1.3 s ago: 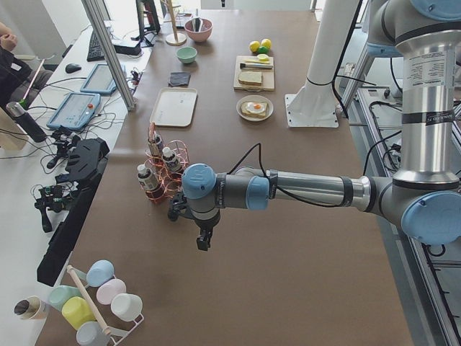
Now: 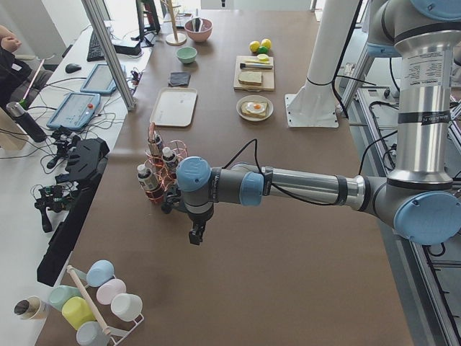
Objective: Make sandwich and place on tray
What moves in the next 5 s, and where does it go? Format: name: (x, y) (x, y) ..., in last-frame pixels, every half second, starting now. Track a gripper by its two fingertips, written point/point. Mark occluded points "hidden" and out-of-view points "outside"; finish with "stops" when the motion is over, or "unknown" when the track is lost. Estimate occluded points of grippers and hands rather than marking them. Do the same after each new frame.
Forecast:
robot's left gripper: (200, 240)/(209, 216) (197, 233)/(206, 209) (197, 227)/(206, 203) (187, 218)/(200, 196) (187, 215)/(199, 193) (192, 218)/(201, 194) (194, 216)/(201, 192) (194, 216)/(201, 192) (194, 217)/(201, 192) stops
robot's right gripper: (225, 6)/outside (226, 7)/(227, 1) (227, 6)/(228, 1) (225, 9)/(224, 4) (225, 19)/(224, 14) (228, 39)/(229, 35) (237, 64)/(239, 58) (245, 71)/(246, 65) (247, 73)/(249, 67) stops

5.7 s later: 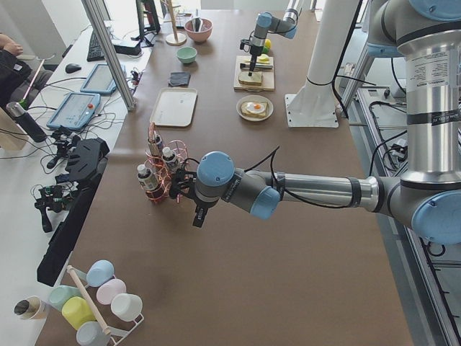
plain bread slice: (250, 77) (250, 76) (249, 76) (252, 81) (254, 86) (256, 91) (257, 96) (256, 99) (254, 103) stops
robot's right gripper: (251, 76)/(251, 72) (251, 75)/(251, 73) (249, 69)/(249, 68) (244, 64)/(244, 63) (254, 80)/(254, 80) (261, 90)/(261, 90) (259, 91)/(259, 91) (255, 93)/(255, 93) (254, 96)/(255, 96) stops

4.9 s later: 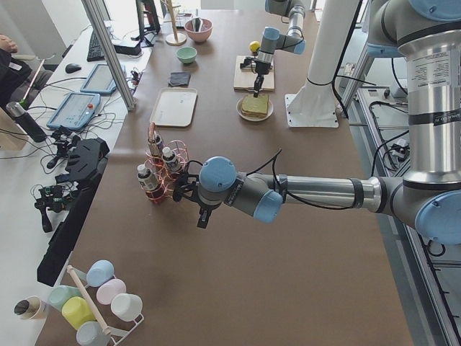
robot's left gripper: (203, 221)/(210, 196) (203, 221)/(210, 196) (203, 221)/(210, 196) (203, 221)/(210, 196) (202, 220)/(209, 196) (205, 212)/(211, 188) (215, 188)/(218, 165) (226, 157)/(227, 137) (236, 132)/(237, 115) (244, 118)/(246, 103) (246, 119)/(247, 104)
robot's right gripper: (256, 98)/(256, 98) (256, 98)/(256, 98) (256, 98)/(256, 98) (255, 99)/(257, 96) (251, 95)/(254, 91) (239, 86)/(242, 81) (233, 69)/(235, 63) (232, 50)/(233, 43) (234, 35)/(234, 29) (235, 26)/(235, 21) (231, 15)/(231, 9)

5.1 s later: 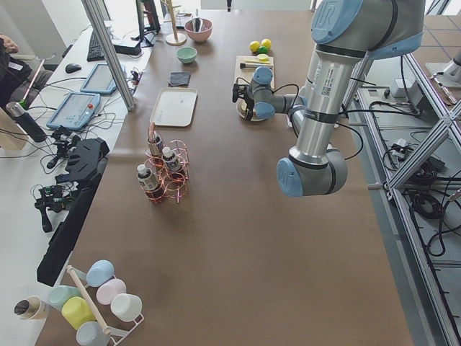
plain bread slice: (254, 105) (254, 105) (254, 105) (254, 105) (254, 105) (254, 105) (254, 105) (254, 105) (253, 104) (246, 101) (226, 96)
round plate with egg toast: (254, 108) (254, 108) (254, 108) (254, 108) (254, 108) (254, 108) (255, 108) (255, 108) (255, 107) (248, 104) (227, 99)
robot's left gripper: (246, 119)/(247, 104) (245, 123)/(246, 108) (244, 128)/(245, 116) (244, 124)/(245, 114) (246, 122)/(247, 113) (247, 123)/(248, 116) (253, 123)/(254, 117) (254, 121)/(254, 120) (253, 120)/(253, 119) (247, 118)/(247, 117) (229, 110)/(229, 110)
robot's right gripper: (231, 11)/(231, 5) (237, 4)/outside stops

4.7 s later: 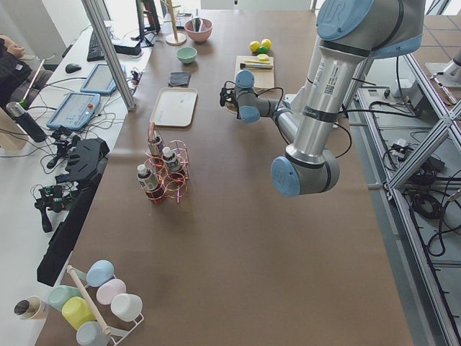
plain bread slice: (238, 99) (215, 94) (198, 94) (185, 96) (171, 97) stops
round plate with egg toast: (241, 102) (217, 97) (200, 96) (186, 98) (172, 99) stops
robot's left gripper: (239, 116)/(239, 115) (220, 108)/(220, 107) (197, 108)/(197, 107) (182, 111)/(182, 110) (174, 112)/(174, 112) (175, 111)/(175, 108) (177, 115)/(176, 101) (197, 119)/(197, 104) (216, 139)/(218, 123) (211, 181)/(218, 163) (200, 228)/(211, 207)

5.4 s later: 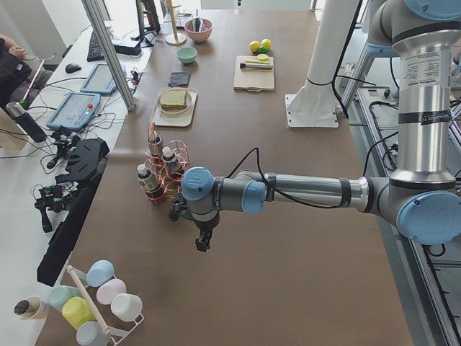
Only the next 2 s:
robot's left gripper: (207, 247)/(216, 223) (209, 257)/(216, 232) (212, 260)/(218, 234) (213, 261)/(219, 235) (215, 263)/(220, 237)

